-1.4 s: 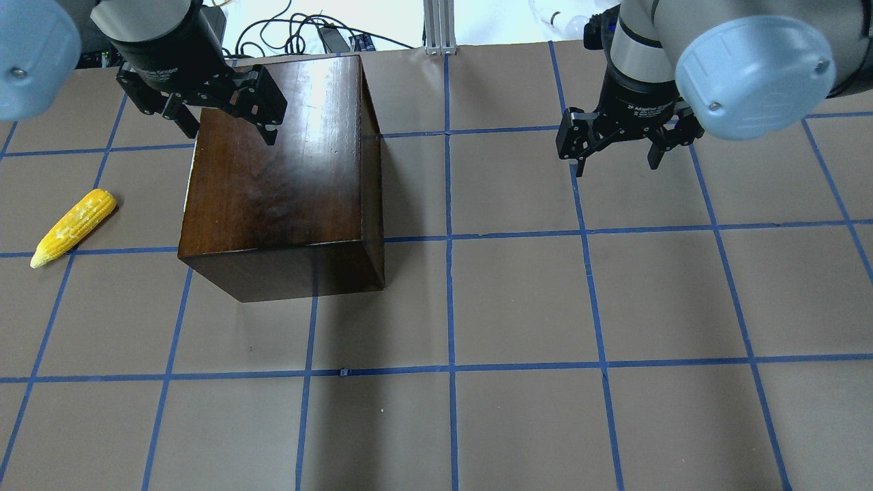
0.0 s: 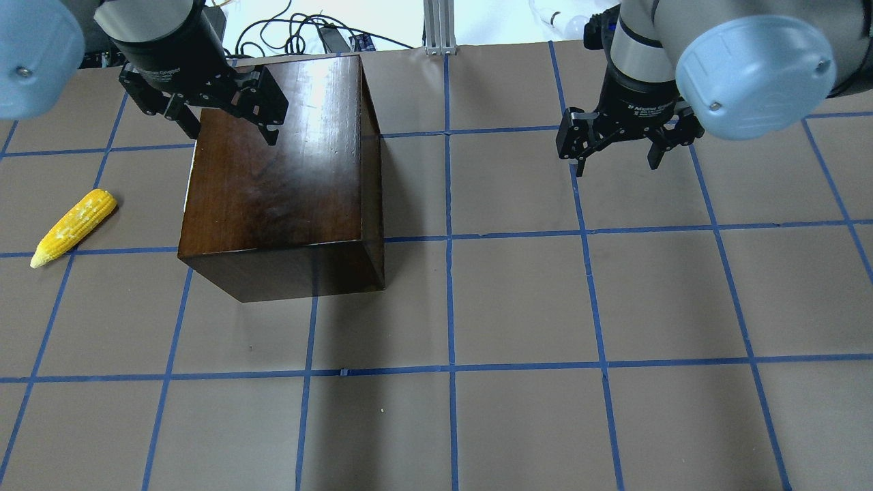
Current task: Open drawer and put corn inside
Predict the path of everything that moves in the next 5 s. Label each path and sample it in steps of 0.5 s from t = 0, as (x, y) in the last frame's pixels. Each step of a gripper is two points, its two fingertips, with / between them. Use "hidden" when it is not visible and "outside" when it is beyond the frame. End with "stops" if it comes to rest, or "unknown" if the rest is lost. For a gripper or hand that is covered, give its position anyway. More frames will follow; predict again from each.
robot's left gripper: (201, 134)/(272, 139) (200, 131)/(271, 136) (170, 128)/(237, 129) (123, 135)/(181, 129) (105, 158)/(154, 153) (130, 167)/(172, 162) (145, 171)/(183, 164) (157, 172)/(193, 165) (164, 178)/(200, 167) (169, 184)/(205, 172) (170, 187)/(206, 175)

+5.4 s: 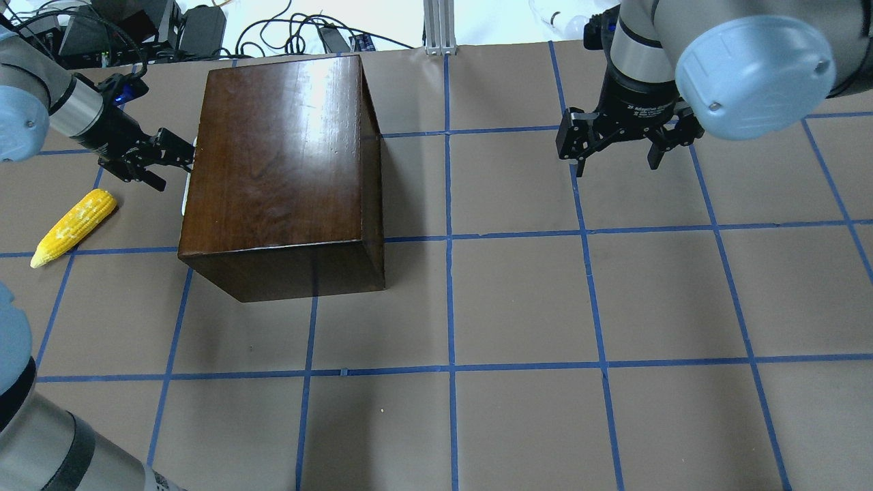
wooden drawer with pale interior: (259, 179) (249, 180) (229, 181) (217, 182) (208, 184) (201, 184) (195, 185) (187, 185) stops
robot's left gripper: (167, 187)/(203, 176) (152, 187)/(191, 178) (131, 190)/(171, 182) (117, 190)/(158, 181) (107, 191)/(148, 181) (97, 189)/(138, 179) (92, 188)/(133, 177) (76, 188)/(119, 177) (54, 182)/(97, 174) (34, 187)/(75, 194) (40, 205)/(77, 215)

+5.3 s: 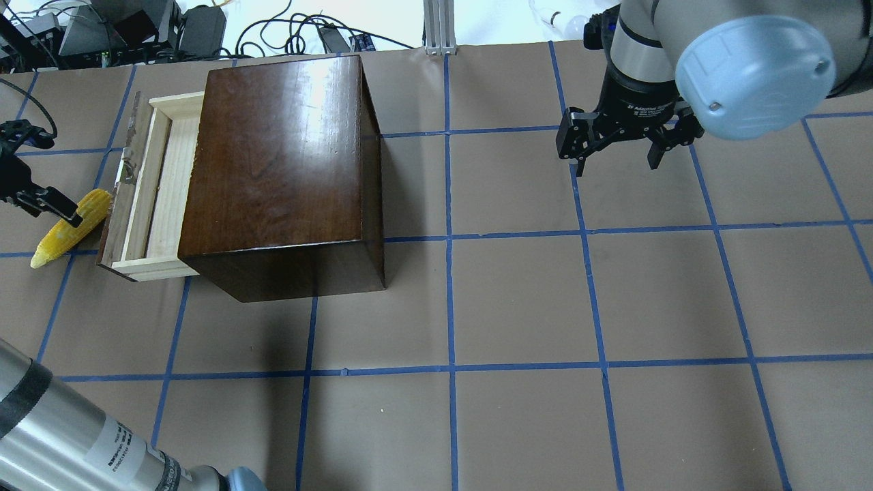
yellow corn cob: (74, 226) (74, 228) (75, 229) (75, 230) (74, 229) (67, 222) (48, 201) (41, 159) (71, 128) (121, 139) (145, 164)
robot's left gripper: (40, 213)/(77, 222) (47, 218)/(84, 226) (52, 223)/(89, 229) (58, 228)/(93, 234) (70, 231)/(87, 234) (67, 228)/(83, 231) (45, 203)/(60, 206) (23, 154)/(39, 155) (64, 125)/(83, 122) (118, 147)/(136, 143) (139, 170)/(156, 166)

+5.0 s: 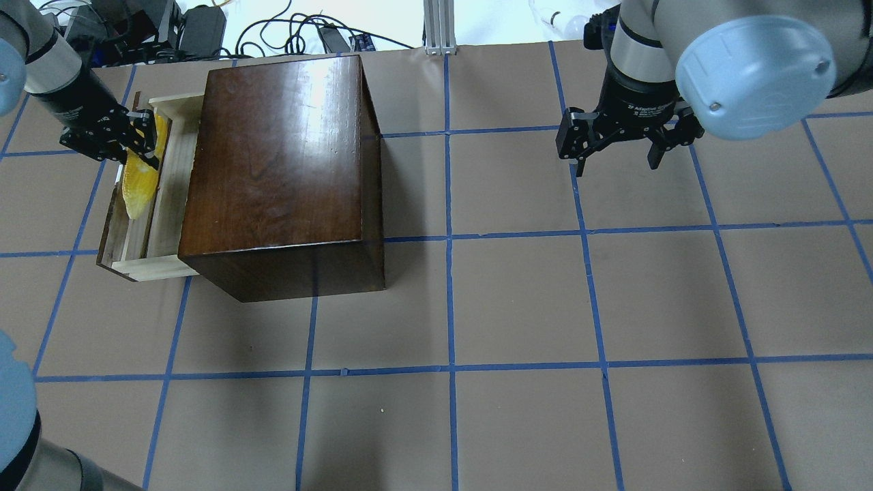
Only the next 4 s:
yellow corn cob: (145, 164) (153, 172) (164, 189) stops
robot's left gripper: (139, 170)/(156, 166) (146, 173)/(161, 170) (125, 166)/(174, 157) (120, 146)/(174, 135) (137, 126)/(201, 126) (189, 127)/(260, 126) (218, 135)/(290, 133) (176, 125)/(252, 124) (154, 129)/(229, 124)

